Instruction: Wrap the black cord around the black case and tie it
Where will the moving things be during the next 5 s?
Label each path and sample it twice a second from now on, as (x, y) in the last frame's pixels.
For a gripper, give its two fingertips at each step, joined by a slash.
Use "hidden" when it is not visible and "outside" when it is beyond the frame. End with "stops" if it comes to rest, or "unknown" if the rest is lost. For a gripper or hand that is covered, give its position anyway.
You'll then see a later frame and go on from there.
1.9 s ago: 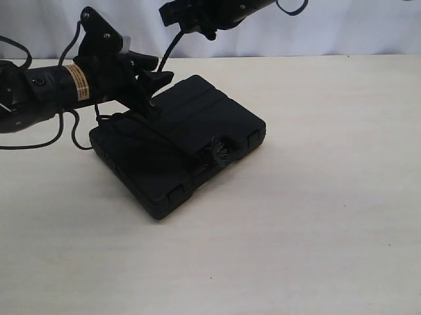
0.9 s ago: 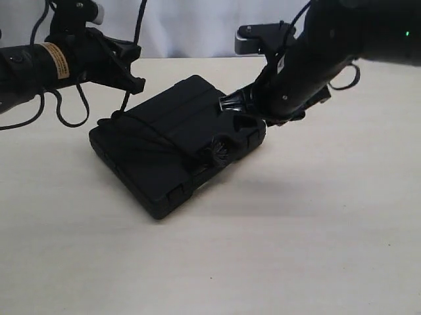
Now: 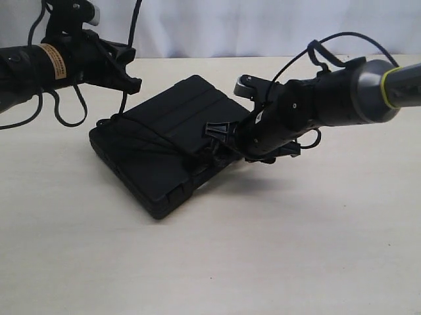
black plastic case: (178, 144) (171, 146) (198, 153) (219, 158) (219, 158) (224, 157) (250, 151) (253, 149) (252, 151) stops
black cord: (147, 116) (146, 118) (152, 116) (156, 115) (154, 114) (156, 113) (166, 105) (161, 114) (155, 124) stops
robot's left gripper: (131, 53)/(133, 54) (131, 53)/(133, 54) (103, 46)/(105, 47) (63, 54)/(65, 54) (58, 57)/(60, 58) (58, 58)/(59, 58) (41, 58)/(42, 58) (20, 103)/(21, 103) outside outside outside
robot's right gripper: (217, 152)/(245, 158) (222, 151)/(237, 156) (265, 137)/(273, 138) (287, 132)/(316, 129) (264, 153)/(291, 152) (263, 156)/(271, 157) (291, 152)/(300, 153) stops

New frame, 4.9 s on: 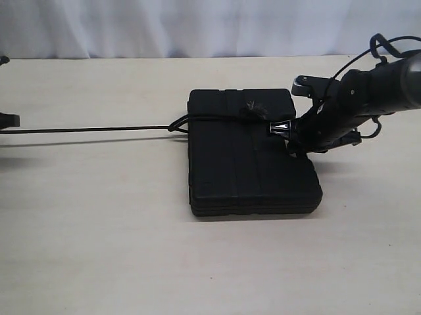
black plastic case: (251, 152) (241, 152) (226, 153) (220, 154) stops
black cord: (153, 126) (151, 123) (145, 122) (141, 123) stops
robot's left gripper: outside outside outside (85, 68)/(85, 68) (90, 144)/(90, 144) (25, 76)/(25, 76) (12, 68)/(13, 69) (12, 68)/(13, 69) (8, 66)/(8, 66) (8, 66)/(8, 66) outside
robot's right gripper: (293, 150)/(302, 151) (288, 152)/(296, 154) (263, 152)/(272, 154) (319, 139)/(327, 137) (376, 149)/(379, 149) (409, 114)/(413, 114) (418, 128)/outside outside outside stops

